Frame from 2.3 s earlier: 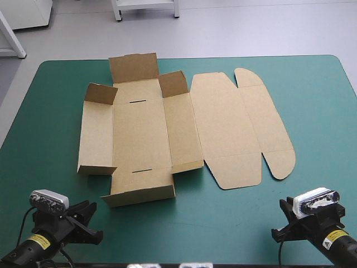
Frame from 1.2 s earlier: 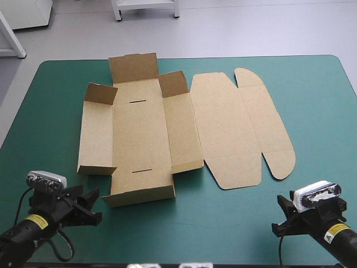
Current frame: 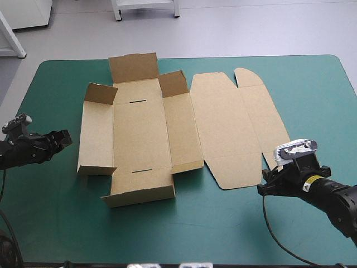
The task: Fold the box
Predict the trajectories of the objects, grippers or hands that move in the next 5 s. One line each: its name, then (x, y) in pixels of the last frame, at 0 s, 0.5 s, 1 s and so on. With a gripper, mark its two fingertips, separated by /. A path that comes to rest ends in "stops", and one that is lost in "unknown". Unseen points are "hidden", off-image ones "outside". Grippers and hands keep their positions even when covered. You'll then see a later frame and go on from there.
brown cardboard box: (182, 131) (182, 131) (182, 131) (179, 144) (174, 164) (172, 170) (171, 174) (171, 178) stops
left gripper: (66, 133)/(71, 142) (83, 138)/(87, 142) (100, 142)/(102, 141) (107, 133)/(107, 133) (108, 116)/(106, 119) (120, 110)/(118, 113) (135, 106)/(134, 109) (149, 101)/(149, 105) stops
right gripper: (263, 171)/(281, 166) (263, 171)/(281, 166) (263, 171)/(281, 166) (263, 172)/(281, 167) (263, 172)/(281, 167) (269, 166)/(288, 162) (277, 159)/(298, 157) (285, 152)/(307, 151) (282, 137)/(304, 136) (262, 85)/(282, 83) (250, 72)/(269, 71)

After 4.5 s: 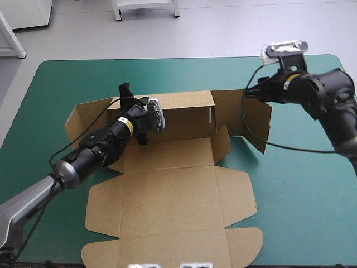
left gripper: (148, 100)/(148, 104) (150, 100)/(150, 104) (155, 103)/(155, 106) (157, 103)/(157, 107) (157, 103)/(157, 107) (157, 103)/(157, 107) (158, 103)/(158, 107) (157, 102)/(157, 106) (157, 102)/(157, 106) (155, 101)/(155, 105) (154, 100)/(155, 103)
right gripper: (259, 80)/(280, 77) (249, 71)/(267, 70) (245, 83)/(262, 82) (247, 98)/(262, 96) (241, 111)/(254, 107) (234, 125)/(246, 118) (226, 138)/(237, 129) (217, 140)/(228, 130) (207, 141)/(219, 131) (207, 131)/(219, 121) (209, 124)/(221, 114)

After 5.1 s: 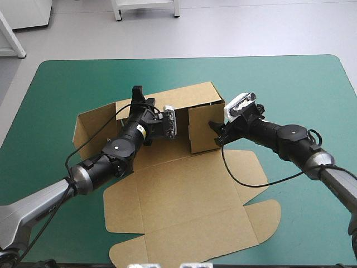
brown cardboard box: (175, 176) (176, 173) (176, 170) (175, 171) (174, 171) (183, 173) (190, 175) (191, 175) (204, 174) (223, 172) (217, 167)
left gripper: (154, 99)/(155, 103) (152, 98)/(152, 102) (150, 98)/(151, 102) (151, 98)/(151, 102) (151, 98)/(152, 102) (166, 98)/(170, 112) (177, 102)/(189, 120) (100, 72)/(121, 78) (22, 90)/(45, 90) (26, 108)/(49, 108) (32, 110)/(54, 110)
right gripper: (209, 123)/(221, 113) (206, 118)/(218, 109) (205, 114)/(216, 106) (207, 111)/(215, 104) (208, 107)/(214, 103) (210, 104)/(215, 101) (211, 103)/(215, 101) (212, 103)/(216, 100) (227, 101)/(230, 100) (242, 95)/(245, 94) (237, 91)/(242, 90)

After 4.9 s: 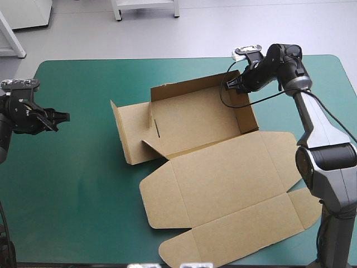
brown cardboard box: (217, 167) (213, 166) (211, 167) (212, 167) (214, 165) (215, 163) (217, 145) (220, 133) (223, 134) (224, 136) (222, 139)
left gripper: (32, 110)/(54, 110) (33, 112)/(55, 113) (34, 112)/(57, 113) (37, 112)/(59, 113) (40, 111)/(61, 113) (47, 109)/(66, 112) (88, 101)/(98, 104) (123, 93)/(125, 96) (142, 83)/(144, 87) (155, 78)/(157, 83) (160, 84)/(161, 88)
right gripper: (238, 91)/(242, 90) (235, 91)/(246, 88) (239, 99)/(252, 95) (241, 105)/(253, 101) (240, 107)/(248, 105) (240, 107)/(245, 106) (251, 90)/(256, 89) (259, 78)/(263, 77) (259, 80)/(263, 79) (257, 82)/(261, 81) (251, 83)/(255, 83)

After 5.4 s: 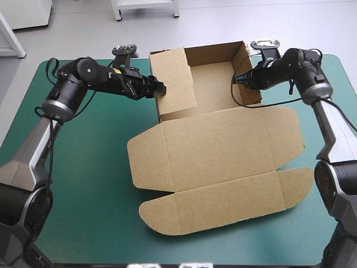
brown cardboard box: (220, 141) (217, 140) (215, 139) (213, 138) (211, 140) (209, 141) (207, 136) (206, 131) (207, 136) (207, 140) (195, 138)
left gripper: (163, 88)/(164, 92) (166, 88)/(167, 92) (171, 84)/(171, 89) (174, 82)/(174, 86) (171, 88)/(171, 92) (167, 95)/(168, 99) (170, 87)/(170, 91) (173, 78)/(173, 83) (167, 88)/(168, 92) (161, 96)/(163, 100) (153, 94)/(155, 97)
right gripper: (247, 85)/(250, 84) (245, 85)/(249, 85) (244, 85)/(248, 84) (243, 85)/(247, 85) (240, 86)/(244, 85) (236, 86)/(240, 85) (237, 83)/(241, 82) (238, 79)/(241, 78) (233, 80)/(237, 79) (228, 81)/(232, 80) (222, 82)/(226, 81)

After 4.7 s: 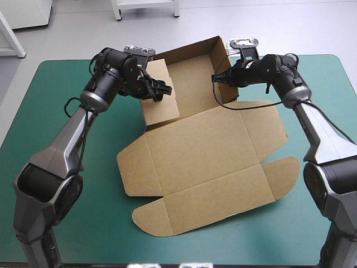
brown cardboard box: (203, 141) (188, 136) (180, 132) (177, 128) (180, 123) (185, 117) (190, 112) (194, 116) (191, 119) (191, 122) (194, 125)
left gripper: (157, 97)/(160, 100) (149, 91)/(152, 94) (144, 69)/(146, 78) (142, 38)/(141, 58) (144, 37)/(144, 55) (148, 43)/(148, 55) (152, 49)/(153, 55) (165, 62)/(164, 67) (163, 72)/(163, 76) (160, 78)/(161, 82) (162, 80)/(163, 84)
right gripper: (225, 82)/(229, 81) (219, 82)/(223, 81) (217, 80)/(221, 79) (217, 76)/(221, 76) (223, 74)/(227, 74) (229, 71)/(233, 71) (235, 69)/(239, 69) (237, 72)/(241, 72) (232, 74)/(235, 74) (229, 75)/(233, 75) (229, 78)/(233, 77)

